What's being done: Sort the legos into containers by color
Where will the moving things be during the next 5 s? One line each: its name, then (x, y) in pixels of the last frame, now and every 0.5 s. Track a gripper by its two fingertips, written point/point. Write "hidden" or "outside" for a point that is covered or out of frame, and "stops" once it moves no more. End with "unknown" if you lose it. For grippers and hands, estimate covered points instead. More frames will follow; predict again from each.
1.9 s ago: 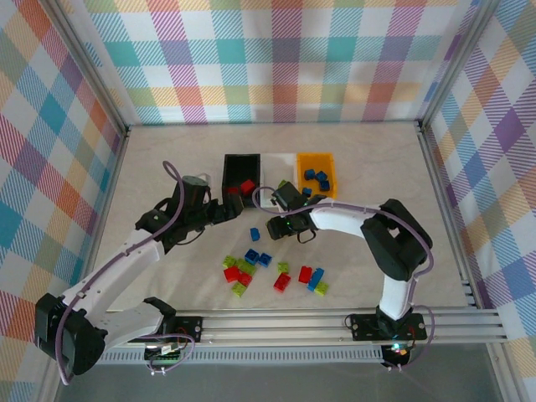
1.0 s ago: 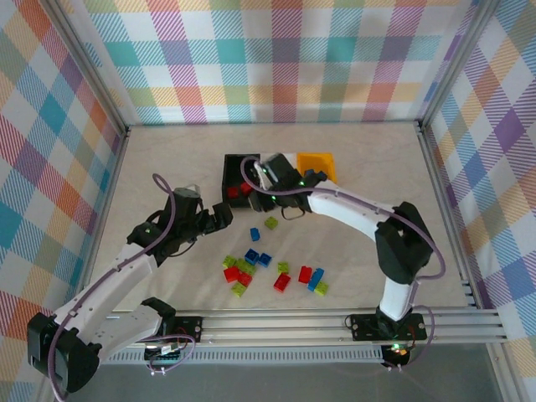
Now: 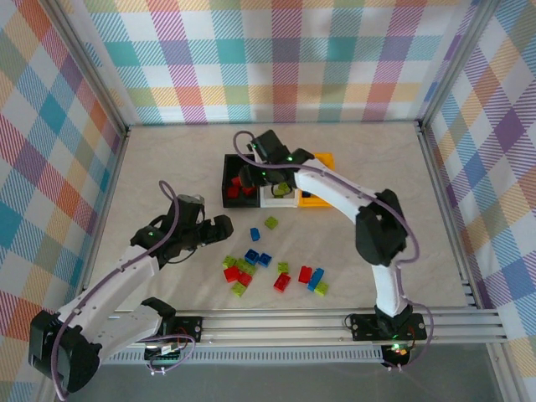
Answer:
small red brick: (232, 274) (232, 274) hidden hidden (217, 271) hidden hidden hidden hidden hidden (244, 178)
small red brick: (245, 279) (245, 279) (240, 275) (233, 269) stops
small green brick: (229, 262) (229, 262) (227, 260) (224, 256) (224, 256) (230, 249) hidden hidden hidden (233, 244) (233, 244)
robot's left gripper: (203, 234)/(227, 226) (221, 266)/(245, 265) (218, 275)/(234, 272) (205, 273)/(226, 268) (198, 269)/(218, 264) (205, 263)/(227, 258) (213, 259)/(233, 257) (215, 261)/(227, 259) (227, 222)/(238, 221) (236, 181)/(245, 179) (232, 183)/(252, 179)
robot's right gripper: (245, 179)/(262, 174) (275, 208)/(292, 205) (279, 209)/(296, 206) (281, 207)/(299, 204) (281, 207)/(299, 204) (283, 204)/(301, 201) (284, 204)/(301, 201) (287, 203)/(304, 200) (291, 204)/(309, 202) (295, 204)/(313, 203) (295, 205)/(315, 203)

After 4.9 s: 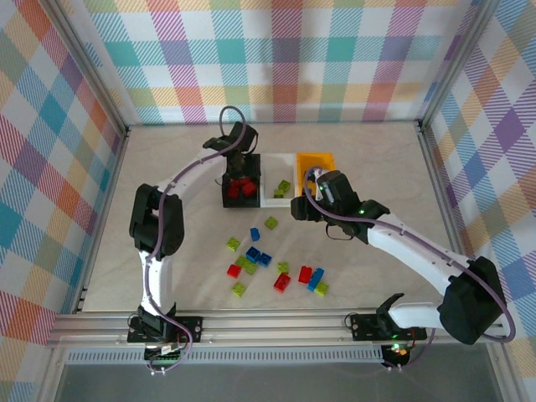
small red brick: (234, 271) (234, 271) hidden hidden hidden hidden (249, 180) stops
robot's left gripper: (234, 175)/(253, 172) (227, 241)/(248, 241) (225, 269)/(245, 271) (226, 271)/(238, 272) (232, 251)/(241, 252) (237, 183)/(245, 181) (237, 177)/(256, 173) (206, 182)/(234, 173) (183, 191)/(210, 176) (184, 190)/(210, 174) (201, 200)/(226, 187)
robot's right gripper: (295, 205)/(315, 203) (296, 208)/(315, 206) (296, 210)/(315, 208) (296, 209)/(315, 208) (297, 209)/(316, 208) (298, 209)/(317, 208) (297, 212)/(317, 210) (254, 270)/(270, 257) (229, 292)/(243, 275) (237, 291)/(242, 283) (255, 253)/(261, 248)

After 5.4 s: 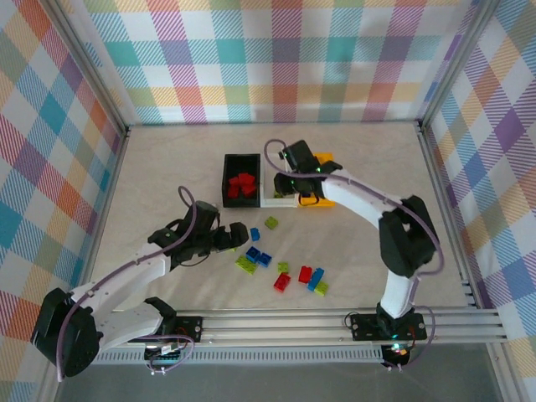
small green brick: (283, 267) (283, 267) (283, 267) hidden hidden hidden hidden hidden hidden hidden (274, 186)
robot's left gripper: (218, 242)/(244, 234) (216, 246)/(242, 238) (212, 239)/(238, 230) (210, 238)/(235, 228) (208, 239)/(234, 228) (209, 239)/(234, 228) (210, 242)/(235, 231) (209, 242)/(234, 231) (199, 238)/(224, 226) stops
robot's right gripper: (279, 185)/(286, 184) (271, 175)/(289, 172) (272, 235)/(291, 227) (273, 273)/(292, 265) (281, 269)/(291, 266) (280, 223)/(288, 221) (272, 179)/(282, 178) (271, 190)/(289, 188) (246, 257)/(262, 246) (247, 257)/(258, 249) (248, 246)/(255, 240)

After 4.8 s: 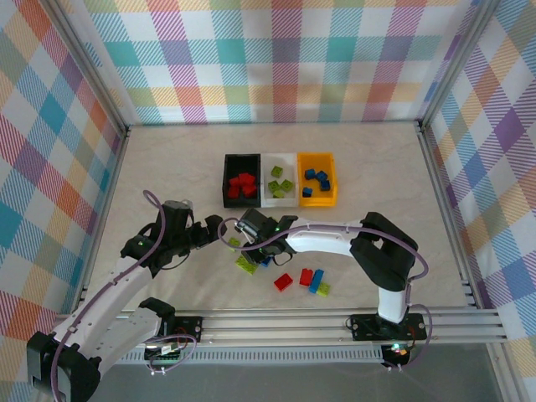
small green brick: (233, 244) (233, 244) (233, 244) (233, 244) hidden hidden hidden hidden (276, 183) stops
robot's left gripper: (196, 239)/(221, 226) (198, 240)/(223, 227) (201, 241)/(226, 229) (207, 239)/(230, 230) (221, 246)/(242, 244) (224, 244)/(237, 244) (235, 220)/(246, 220) (268, 174)/(277, 174) (258, 176)/(280, 175) (198, 218)/(224, 209) (189, 231)/(216, 219)
robot's right gripper: (248, 254)/(255, 249) (271, 204)/(279, 200) (314, 176)/(324, 176) (307, 171)/(324, 173) (296, 201)/(315, 199) (302, 197)/(321, 196) (306, 204)/(326, 204) (309, 210)/(328, 210) (303, 216)/(323, 215) (258, 234)/(275, 229) (249, 234)/(260, 230)

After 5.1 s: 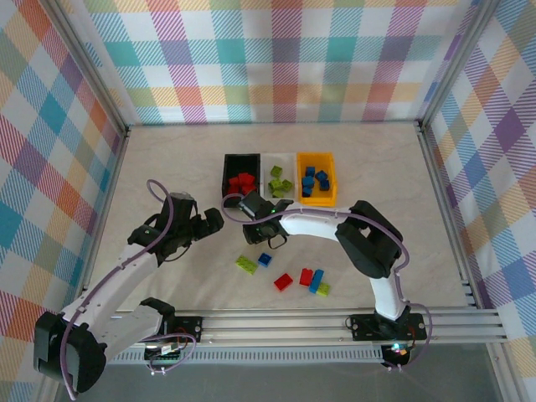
long green brick: (246, 265) (246, 265) (246, 265) (246, 265) (246, 265) hidden hidden hidden hidden (282, 188) (282, 188)
robot's left gripper: (189, 231)/(216, 219) (193, 230)/(219, 218) (202, 231)/(227, 219) (215, 236)/(239, 229) (231, 266)/(257, 273) (233, 260)/(255, 269) (236, 260)/(253, 267) (243, 212)/(260, 215) (264, 172)/(284, 174) (255, 178)/(284, 180) (211, 213)/(241, 209)
robot's right gripper: (250, 235)/(259, 231) (264, 219)/(270, 217) (314, 178)/(322, 179) (305, 172)/(324, 174) (307, 193)/(325, 194) (308, 191)/(327, 192) (309, 189)/(328, 191) (312, 193)/(330, 194) (312, 193)/(330, 195) (307, 200)/(325, 201) (259, 259)/(275, 249)

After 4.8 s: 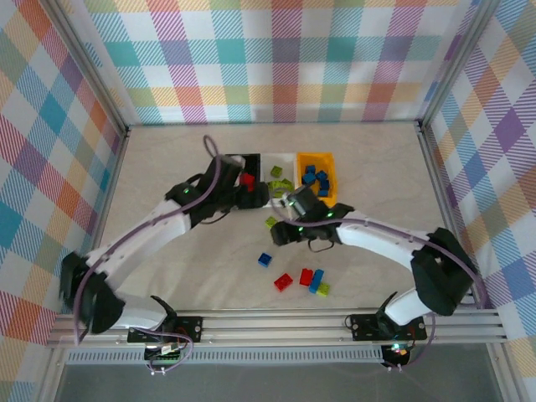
small blue brick: (265, 260) hidden hidden hidden hidden hidden (307, 176) stops
rectangular red brick: (306, 277) (306, 277) (306, 277) (306, 277) (306, 277) (306, 277) (306, 277) hidden hidden (291, 276) (289, 274)
long blue brick: (316, 281) (316, 281) (316, 281) (316, 281) (316, 281) (316, 281) (316, 281) (312, 281) (306, 281) (303, 281) hidden
robot's left gripper: (233, 194)/(263, 192) (196, 230)/(225, 222) (193, 233)/(222, 224) (198, 233)/(225, 224) (203, 237)/(230, 228) (205, 238)/(231, 229) stops
robot's right gripper: (275, 235)/(293, 230) (256, 259)/(271, 249) (259, 263)/(269, 255) (272, 229)/(280, 225) (306, 173)/(319, 174) (305, 181)/(323, 182) (307, 257)/(326, 255) (309, 279)/(328, 276) (296, 280)/(312, 277) (297, 280)/(315, 274) (304, 282)/(320, 275)

